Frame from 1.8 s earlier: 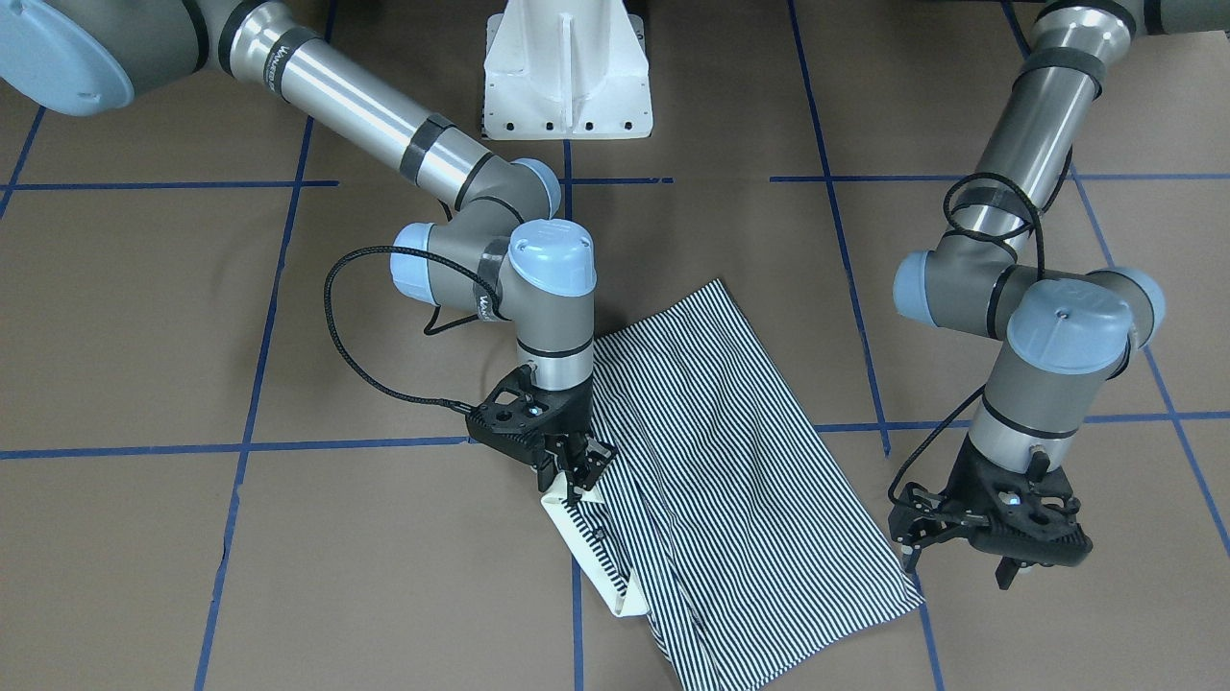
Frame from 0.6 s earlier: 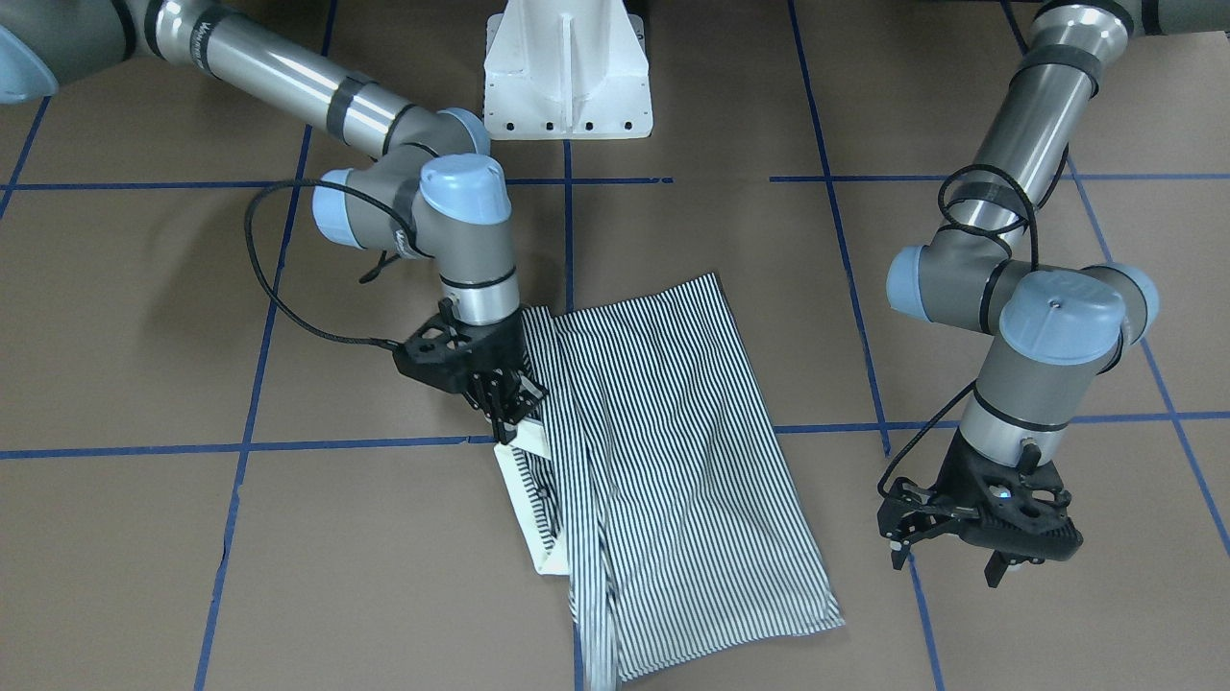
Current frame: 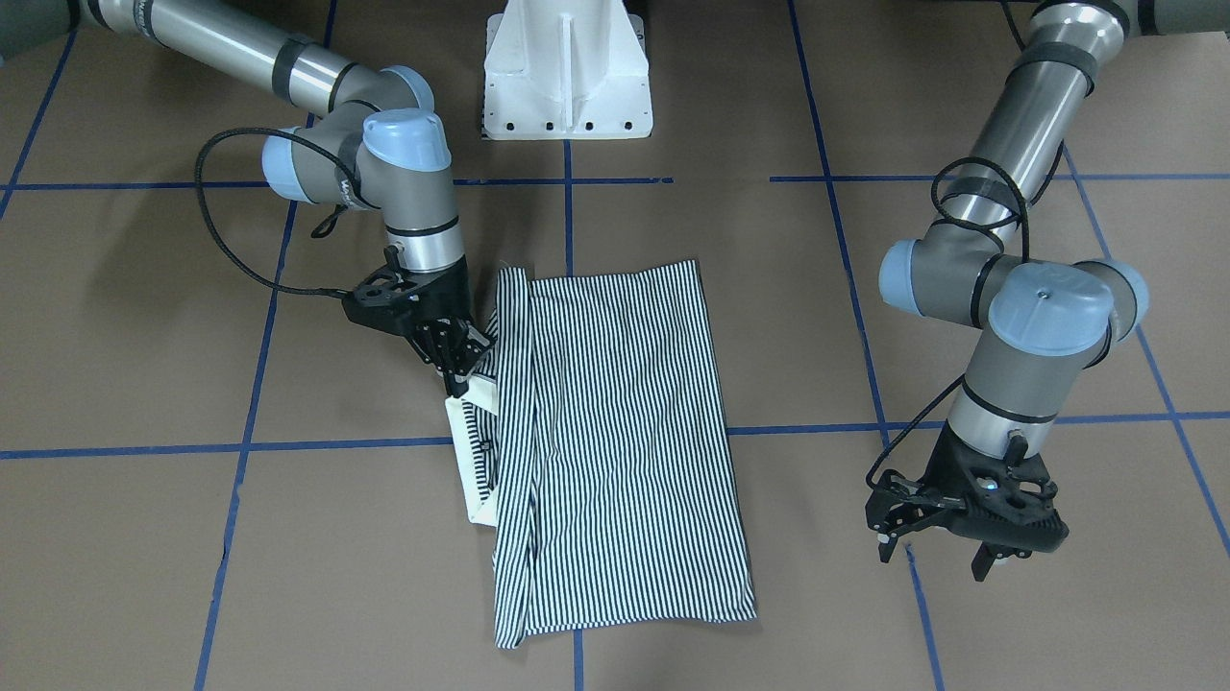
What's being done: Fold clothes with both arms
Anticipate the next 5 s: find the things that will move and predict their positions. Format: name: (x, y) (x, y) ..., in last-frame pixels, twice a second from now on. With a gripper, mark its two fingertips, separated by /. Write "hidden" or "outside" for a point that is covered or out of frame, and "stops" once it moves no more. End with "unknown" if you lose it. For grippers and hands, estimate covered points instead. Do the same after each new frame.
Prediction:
striped shirt with white collar: (611, 453) (593, 445) (580, 440) (580, 440) (580, 440) (580, 440) (579, 439) (576, 436) (571, 434) (565, 432) (560, 430)
robot's left gripper: (971, 575)/(885, 557) (963, 569)/(878, 551) (960, 565)/(875, 547) (960, 563)/(875, 545) (958, 562)/(874, 543) (945, 556)/(863, 538) (940, 554)/(858, 536) (936, 552)/(854, 534) (931, 550)/(850, 533) (927, 548)/(845, 530) (857, 484)/(784, 468)
robot's right gripper: (452, 390)/(449, 389) (447, 366)/(427, 362) (482, 305)/(418, 298) (507, 265)/(441, 265) (518, 270)/(478, 273) (517, 265)/(489, 267) (501, 270)/(501, 270) (463, 264)/(463, 264) (440, 248)/(440, 248) (467, 240)/(432, 241) (483, 224)/(419, 236)

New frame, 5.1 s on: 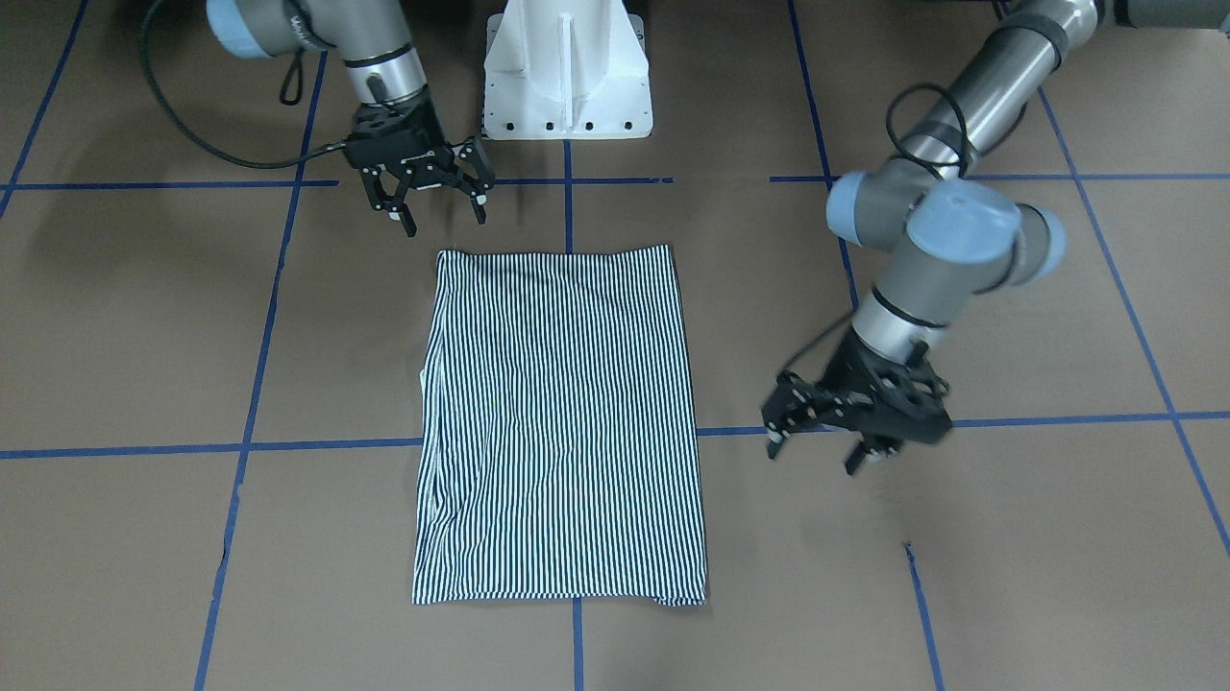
robot's left gripper: (843, 470)/(771, 454) (729, 324)/(671, 312) (682, 291)/(660, 292) (679, 281)/(654, 283) (681, 274)/(655, 276) (664, 260)/(641, 261) (654, 258)/(640, 258) (662, 258)/(637, 259) (662, 262)/(640, 262) (652, 264)/(651, 264) (652, 264)/(651, 264)
robot's right gripper: (481, 223)/(417, 236) (464, 224)/(411, 231) (456, 232)/(405, 236) (456, 233)/(405, 237) (455, 234)/(404, 238) (455, 234)/(404, 238) (455, 234)/(404, 238) (455, 234)/(404, 238) (455, 234)/(404, 238) (455, 237)/(406, 240) (489, 262)/(450, 253)

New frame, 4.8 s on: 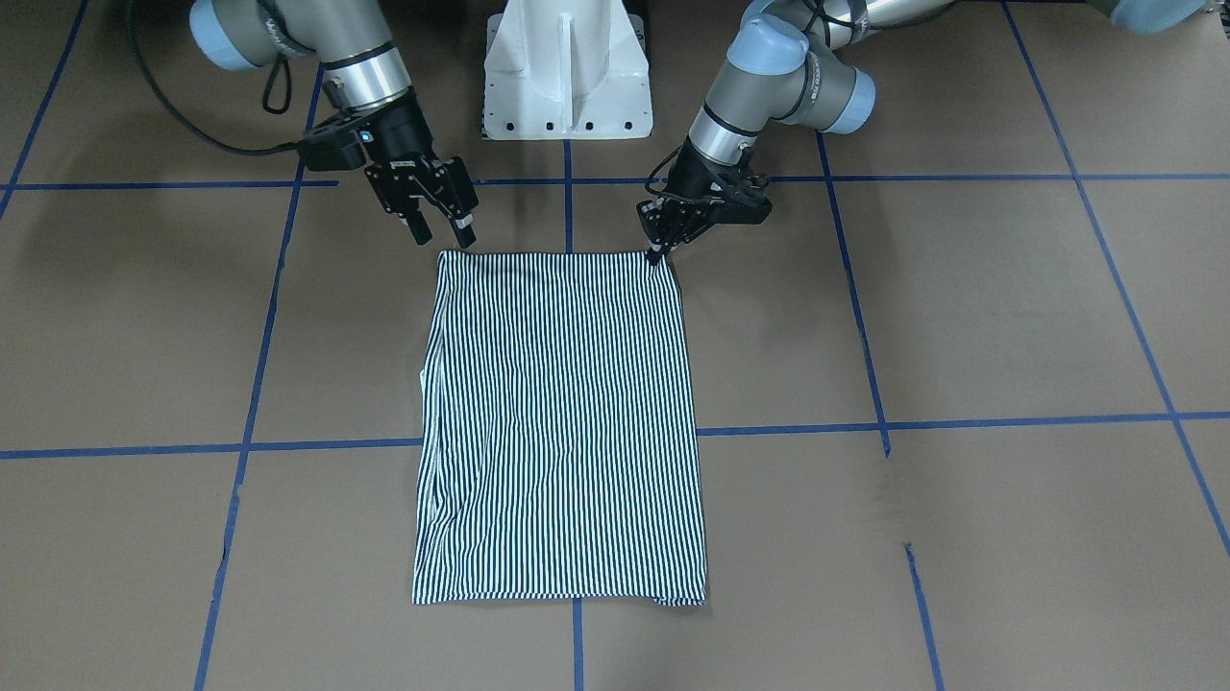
striped shirt with white collar: (559, 430) (559, 430) (559, 430) (559, 430) (559, 430) (559, 430) (559, 430) (559, 430) (565, 403) (570, 354) (573, 279)
robot's left gripper: (653, 264)/(651, 264) (649, 262)/(648, 262) (648, 260)/(647, 260) (648, 260)/(647, 260) (648, 260)/(647, 260) (648, 260)/(646, 260) (647, 260)/(646, 260) (646, 259)/(645, 259) (645, 254)/(644, 254) (655, 155)/(654, 155) (667, 125)/(665, 124)
robot's right gripper: (472, 246)/(428, 243) (495, 281)/(456, 266) (502, 290)/(460, 273) (503, 289)/(462, 272) (499, 293)/(459, 276) (500, 297)/(465, 281) (502, 293)/(475, 281) (498, 289)/(484, 283) (495, 283)/(492, 282) (488, 205)/(485, 204) (485, 168)/(481, 167)

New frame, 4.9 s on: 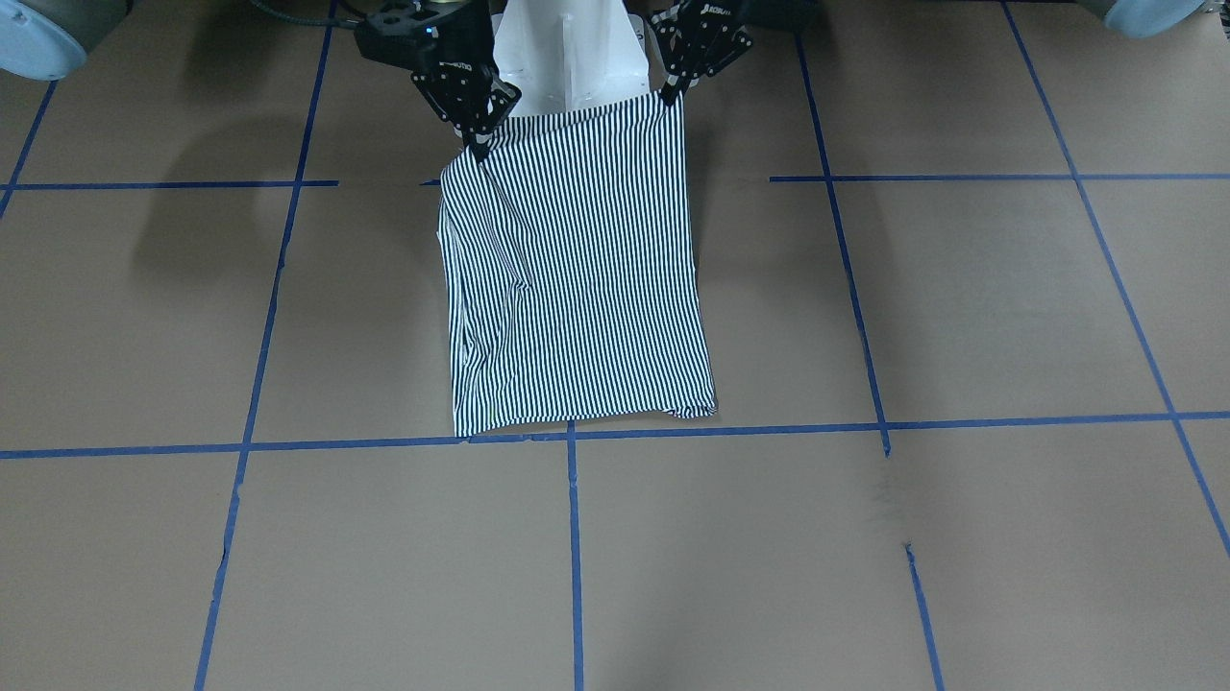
striped shirt with white collar: (573, 273) (576, 308) (579, 342) (580, 346) (580, 349) (580, 349) (580, 349) (580, 349) (580, 349) (580, 356) (580, 364)
robot's left gripper: (668, 110)/(667, 110) (680, 228)/(679, 228) (700, 323)/(698, 324) (704, 351)/(703, 351) (709, 365)/(699, 367) (774, 372)/(712, 367) (825, 380)/(749, 368) (825, 380)/(750, 368) (825, 380)/(749, 368) (824, 379)/(749, 369) (770, 357)/(701, 352)
robot's right gripper: (482, 162)/(478, 161) (497, 240)/(493, 239) (518, 340)/(515, 339) (526, 372)/(523, 371) (524, 381)/(519, 379) (561, 384)/(509, 373) (582, 355)/(513, 348) (572, 351)/(505, 348) (546, 412)/(477, 405) (462, 512)/(382, 502) (445, 523)/(357, 517)

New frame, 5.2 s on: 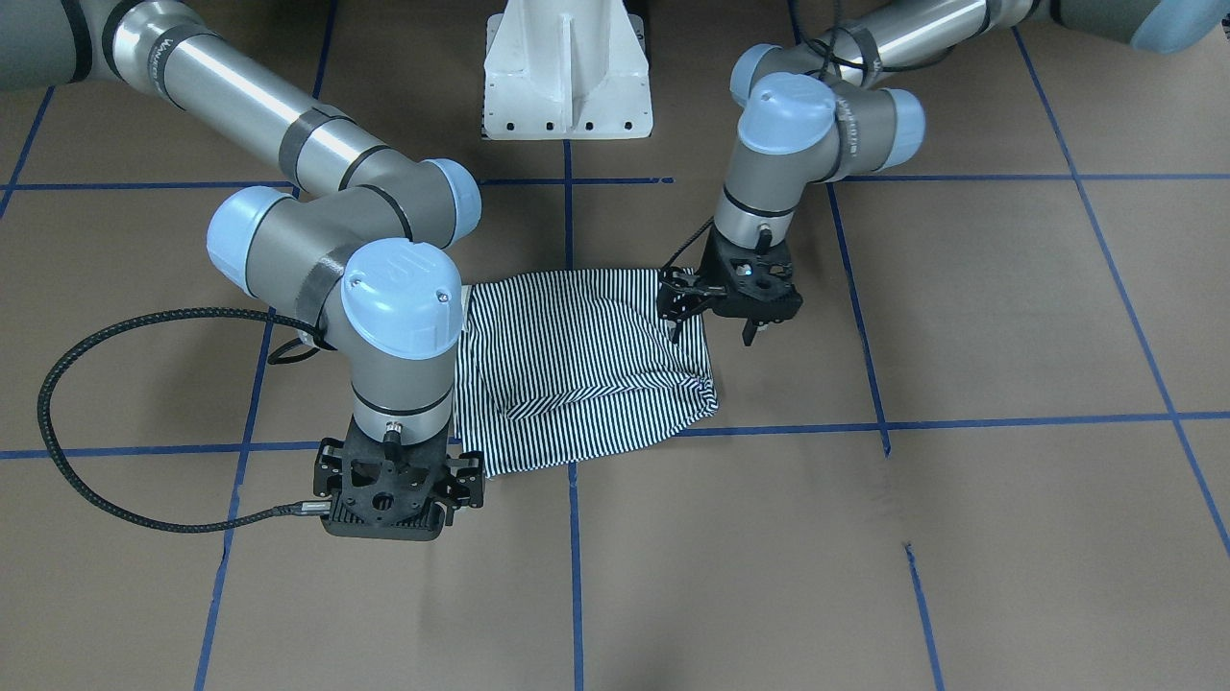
robot's left gripper: (743, 344)/(676, 341) (720, 362)/(655, 364) (781, 441)/(712, 446) (868, 498)/(789, 492) (896, 491)/(814, 476) (896, 490)/(814, 476) (895, 490)/(814, 475) (897, 489)/(815, 475) (898, 482)/(816, 469) (930, 444)/(847, 427) (1157, 417)/(1057, 389)
robot's right gripper: (447, 518)/(359, 512) (445, 514)/(357, 509) (444, 514)/(356, 509) (485, 458)/(403, 457) (531, 346)/(457, 344) (528, 309)/(459, 307) (523, 312)/(457, 310) (526, 320)/(461, 320) (522, 326)/(455, 327) (455, 318)/(375, 323) (206, 318)/(104, 334)

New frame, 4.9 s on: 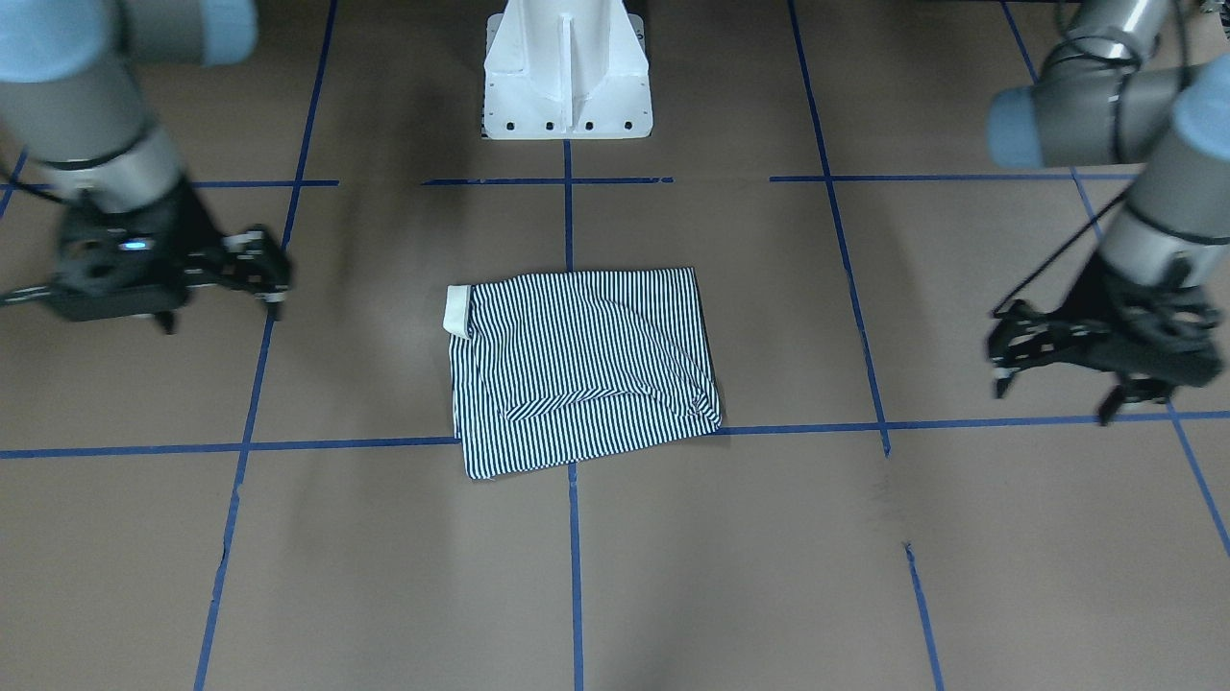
robot's left gripper: (1101, 421)/(1005, 395) outside/(1228, 321) outside outside stops
robot's right gripper: (267, 315)/(170, 329) outside outside outside stops

